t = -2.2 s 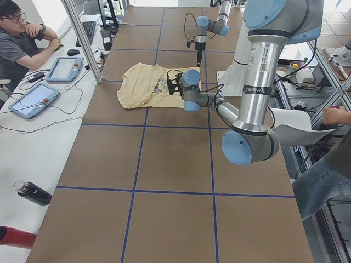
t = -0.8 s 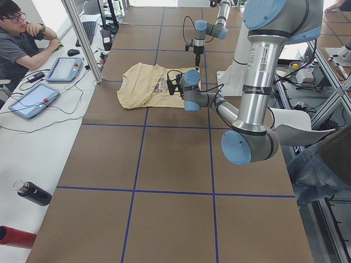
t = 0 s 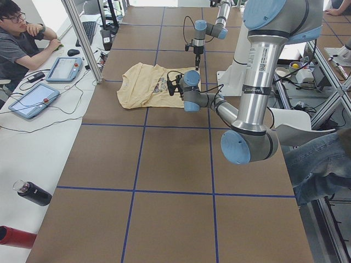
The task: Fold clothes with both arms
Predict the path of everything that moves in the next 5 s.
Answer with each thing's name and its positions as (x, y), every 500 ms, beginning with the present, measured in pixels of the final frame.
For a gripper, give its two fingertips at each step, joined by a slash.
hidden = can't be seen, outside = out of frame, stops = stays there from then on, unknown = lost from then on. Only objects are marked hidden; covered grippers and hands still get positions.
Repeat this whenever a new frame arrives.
pale yellow T-shirt: (156, 87) (156, 87) (156, 87) (156, 87) (156, 87) (156, 86) (157, 86) (159, 85) (165, 83) (173, 82) (177, 81)
robot's left gripper: (180, 96)/(177, 83) (181, 97)/(178, 84) (189, 101)/(185, 89) (194, 108)/(190, 95) (198, 110)/(194, 98) (199, 109)/(195, 99) (197, 104)/(196, 102) (198, 98)/(198, 98) (203, 95)/(203, 95) (216, 91)/(216, 91) (223, 87)/(222, 87)
robot's right gripper: (197, 70)/(197, 69) (197, 70)/(197, 69) (197, 69)/(197, 69) (197, 69)/(197, 69) (196, 69)/(196, 69) (196, 68)/(196, 68) (196, 68)/(196, 67) (199, 63)/(199, 63) (203, 58)/(203, 58) (210, 56)/(210, 56) (214, 54)/(214, 54)

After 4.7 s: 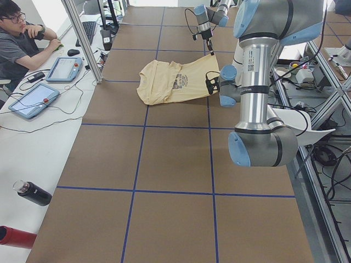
pale yellow T-shirt: (176, 81) (179, 81) (173, 81) (167, 82) (163, 82) stops
robot's left gripper: (220, 90)/(220, 90) (222, 84)/(222, 84) (202, 76)/(202, 75) (175, 73)/(175, 73) (163, 76)/(163, 76) (158, 77)/(158, 76) (153, 83)/(153, 82) (152, 88)/(151, 87) (152, 90)/(152, 89) (152, 90)/(151, 88) (151, 94)/(147, 83)
robot's right gripper: (213, 55)/(213, 54) (209, 53)/(209, 53) (192, 49)/(192, 49) (172, 45)/(172, 45) (162, 48)/(162, 48) (158, 48)/(158, 48) (156, 50)/(156, 50) (153, 53)/(154, 53) (151, 55)/(151, 55) (148, 57)/(150, 56) (147, 57)/(151, 54)

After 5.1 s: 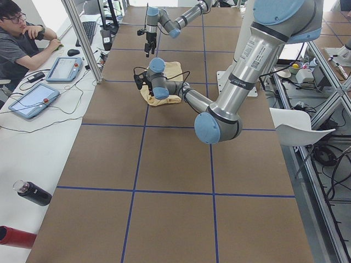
pale yellow T-shirt: (162, 84) (162, 84) (162, 84) (162, 84) (162, 83) (166, 80) (171, 77) (179, 73) (187, 71) stops
robot's left gripper: (150, 94)/(145, 82) (149, 90)/(144, 78) (149, 88)/(144, 76) (149, 89)/(144, 77) (149, 90)/(144, 77) (149, 89)/(145, 77) (149, 88)/(145, 76) (151, 88)/(146, 76) (156, 90)/(152, 78) (167, 91)/(162, 79) (167, 92)/(163, 81)
robot's right gripper: (147, 57)/(152, 54) (152, 61)/(156, 57) (154, 62)/(157, 59) (155, 64)/(158, 61) (156, 63)/(157, 63) (160, 61)/(160, 61) (173, 55)/(173, 54) (194, 54)/(194, 54) (203, 54)/(203, 53) (192, 49)/(193, 47) (185, 47)/(187, 46)

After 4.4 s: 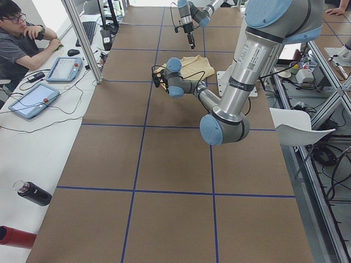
pale yellow T-shirt: (185, 72) (185, 72) (185, 72) (185, 72) (184, 72) (183, 73) (179, 76) (172, 80) (166, 83) (161, 85) (161, 85)
robot's left gripper: (166, 91)/(162, 79) (167, 92)/(163, 81) (169, 92)/(165, 82) (170, 91)/(167, 81) (169, 89)/(167, 83) (163, 86)/(163, 86) (152, 88)/(152, 87) (139, 88)/(139, 88) (131, 90)/(131, 90) (130, 90)/(129, 82) (141, 95)/(139, 82)
robot's right gripper: (193, 49)/(194, 48) (186, 47)/(187, 46) (184, 47)/(185, 45) (183, 46)/(184, 44) (182, 45)/(184, 44) (182, 45)/(184, 44) (181, 44)/(183, 43) (180, 43)/(182, 43) (178, 44)/(180, 43) (177, 46)/(178, 45) (178, 56)/(178, 53)

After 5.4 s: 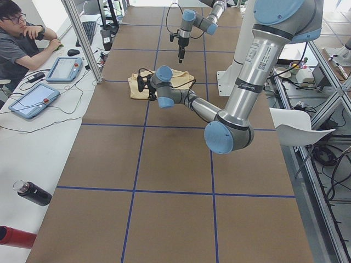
robot's right gripper: (181, 65)/(179, 59) (183, 73)/(179, 65) (185, 75)/(180, 67) (184, 75)/(180, 67) (180, 73)/(177, 65) (176, 67)/(172, 58) (169, 65)/(166, 57) (158, 75)/(155, 67) (155, 77)/(153, 72) (155, 77)/(154, 74) (155, 76)/(155, 76)

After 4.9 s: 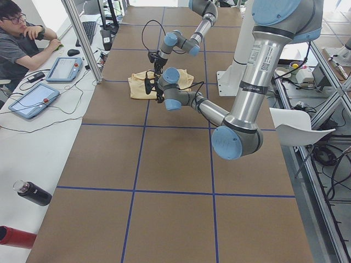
robot's right gripper: (155, 76)/(154, 75) (154, 75)/(154, 74) (153, 67)/(153, 66) (152, 65)/(151, 61) (147, 66)/(145, 58) (142, 72)/(140, 64) (143, 74)/(140, 65) (143, 74)/(141, 65) (141, 72)/(139, 63) (137, 65)/(135, 56) (133, 58)/(131, 50)

